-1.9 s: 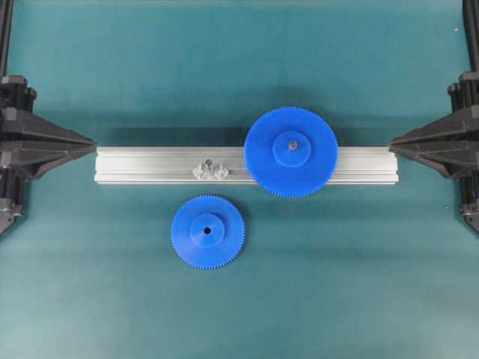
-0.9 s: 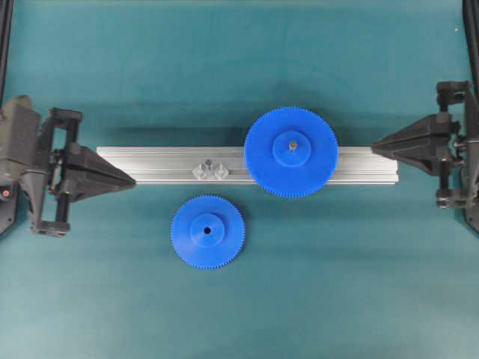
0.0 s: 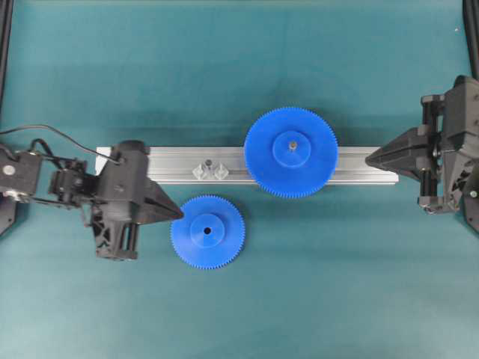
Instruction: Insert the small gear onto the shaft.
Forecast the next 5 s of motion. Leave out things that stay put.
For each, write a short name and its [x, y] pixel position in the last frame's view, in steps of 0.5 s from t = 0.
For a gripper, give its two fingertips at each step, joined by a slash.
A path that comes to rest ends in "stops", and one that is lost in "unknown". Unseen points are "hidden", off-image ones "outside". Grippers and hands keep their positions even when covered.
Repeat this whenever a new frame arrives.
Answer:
robot's left gripper: [178, 215]/[178, 218] [189, 219]/[188, 222] [197, 222]/[197, 225] [208, 225]/[208, 228] [209, 225]/[208, 228] [207, 230]/[207, 233] [206, 230]/[206, 233] [212, 212]/[209, 253] [212, 209]/[209, 257] stops

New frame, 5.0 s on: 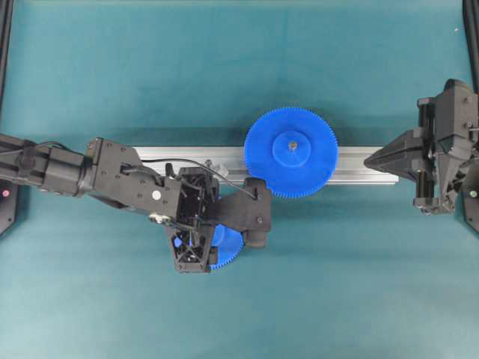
small blue gear: [207, 232] [207, 232] [207, 232] [207, 232] [207, 232] [205, 232] [200, 228] [203, 210] [205, 197] [206, 187] [208, 173]
robot's left gripper: [212, 207]/[210, 254] [211, 207]/[209, 254] [211, 207]/[209, 255] [211, 208]/[210, 253] [210, 214]/[209, 250] [211, 214]/[209, 250] [205, 206]/[204, 245] [205, 185]/[203, 226] [204, 167]/[203, 209] [205, 159]/[204, 201] [209, 143]/[208, 184]

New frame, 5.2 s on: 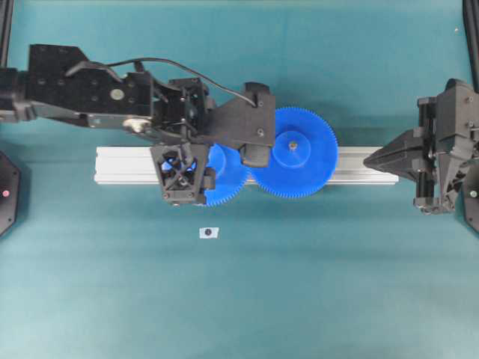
robot's left gripper: [212, 140]/[211, 182] [214, 142]/[213, 182] [212, 148]/[210, 187] [212, 145]/[211, 183] [206, 141]/[206, 178] [205, 141]/[204, 178] [205, 141]/[205, 178] [204, 140]/[204, 177] [198, 131]/[199, 178] [206, 127]/[206, 172] [206, 130]/[207, 176]

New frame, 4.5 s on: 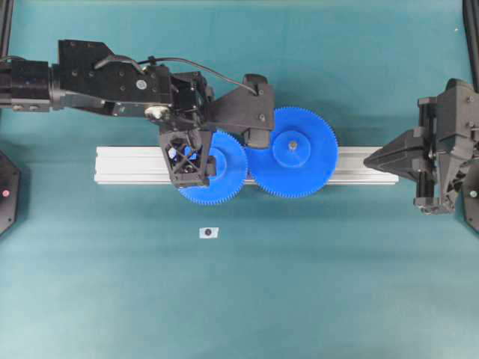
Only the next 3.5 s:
robot's left gripper: [206, 127]/[206, 172] [206, 130]/[207, 176] [210, 136]/[210, 184] [204, 127]/[205, 178] [204, 120]/[204, 174] [179, 122]/[181, 176] [163, 128]/[163, 182] [161, 131]/[161, 185]

